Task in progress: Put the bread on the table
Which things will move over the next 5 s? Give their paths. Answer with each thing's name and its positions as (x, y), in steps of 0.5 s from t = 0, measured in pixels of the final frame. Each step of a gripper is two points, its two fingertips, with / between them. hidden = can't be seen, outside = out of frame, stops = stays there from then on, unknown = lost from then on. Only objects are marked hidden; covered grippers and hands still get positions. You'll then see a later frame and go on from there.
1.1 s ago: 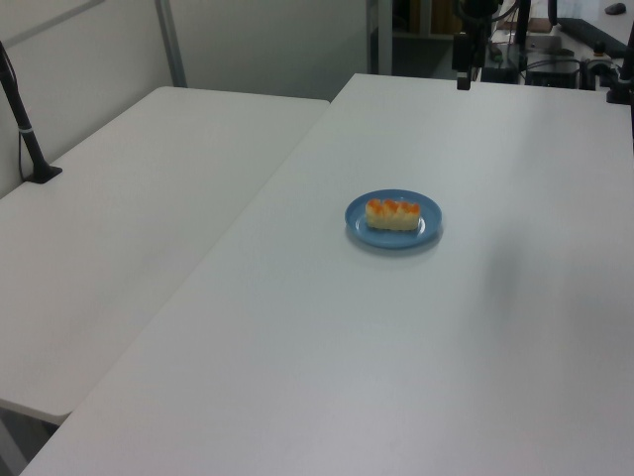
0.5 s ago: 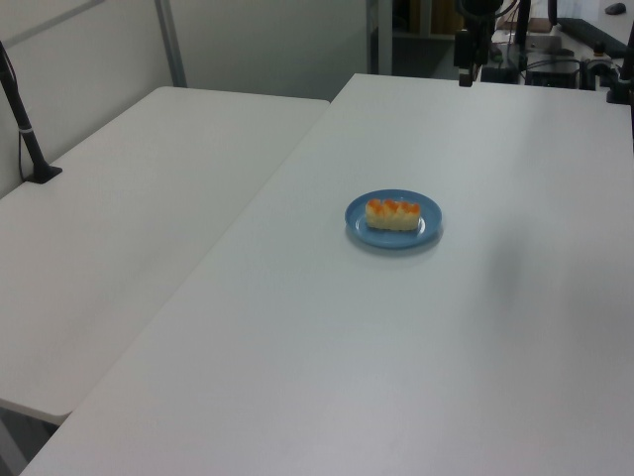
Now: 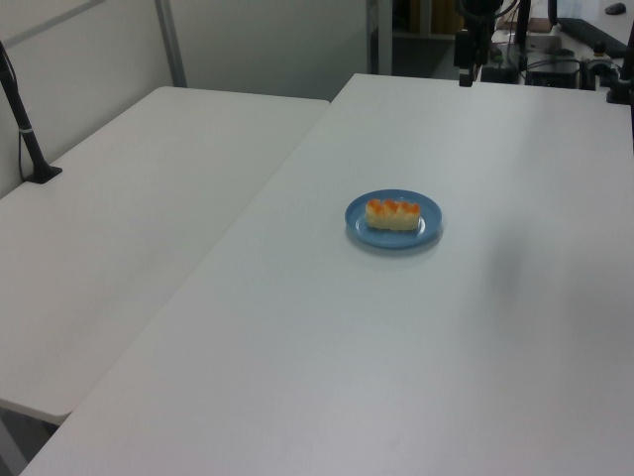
yellow bread with orange top: (393, 215) (393, 215) (393, 215) (393, 215) (393, 215) (393, 215) (393, 215) (393, 215) (388, 213) (380, 220) (378, 262)
gripper: (481, 65)/(466, 86) (480, 66)/(466, 87) (470, 74)/(460, 95) (455, 93)/(445, 114) (438, 124)/(430, 146) (416, 165)/(409, 190) (404, 191)/(397, 217) (401, 202)/(394, 225) (392, 214)/(389, 222) (383, 219)/(380, 228) (382, 266)/(379, 277)

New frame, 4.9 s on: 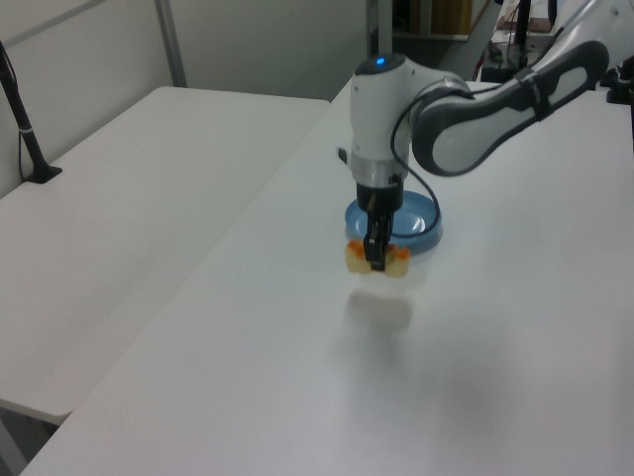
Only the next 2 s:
yellow bread with orange top: (377, 259) (382, 286) stops
gripper: (381, 261)/(378, 271) (389, 283)/(383, 302) (387, 246)/(376, 277) (427, 127)/(420, 152) (466, 73)/(455, 95)

